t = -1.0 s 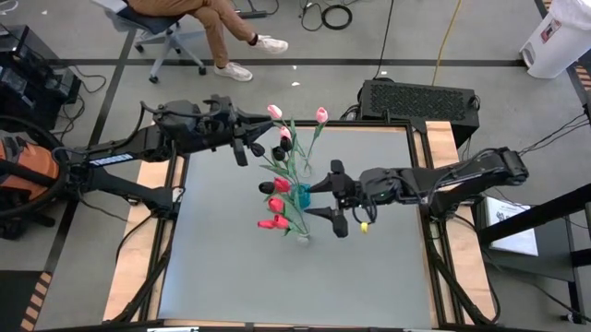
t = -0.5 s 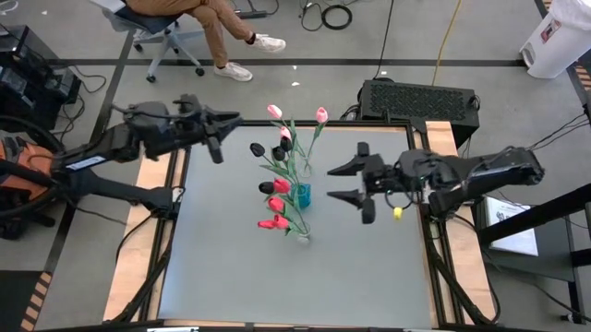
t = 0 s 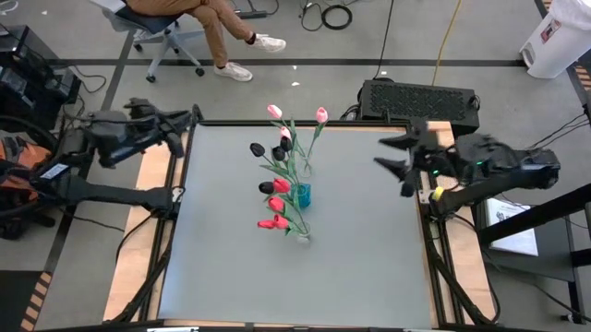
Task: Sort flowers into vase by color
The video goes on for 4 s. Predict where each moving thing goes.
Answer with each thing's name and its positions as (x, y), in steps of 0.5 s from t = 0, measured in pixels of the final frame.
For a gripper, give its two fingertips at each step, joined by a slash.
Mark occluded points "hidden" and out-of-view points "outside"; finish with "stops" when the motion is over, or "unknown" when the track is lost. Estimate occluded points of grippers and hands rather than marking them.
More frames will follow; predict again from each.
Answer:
robot's left gripper: (192, 111)/(194, 114) (174, 127)/(176, 128) (181, 139)/(183, 140) (187, 144)/(190, 145) stops
robot's right gripper: (371, 160)/(375, 144) (410, 145)/(414, 131) (389, 157)/(394, 148) (382, 164)/(388, 155) stops

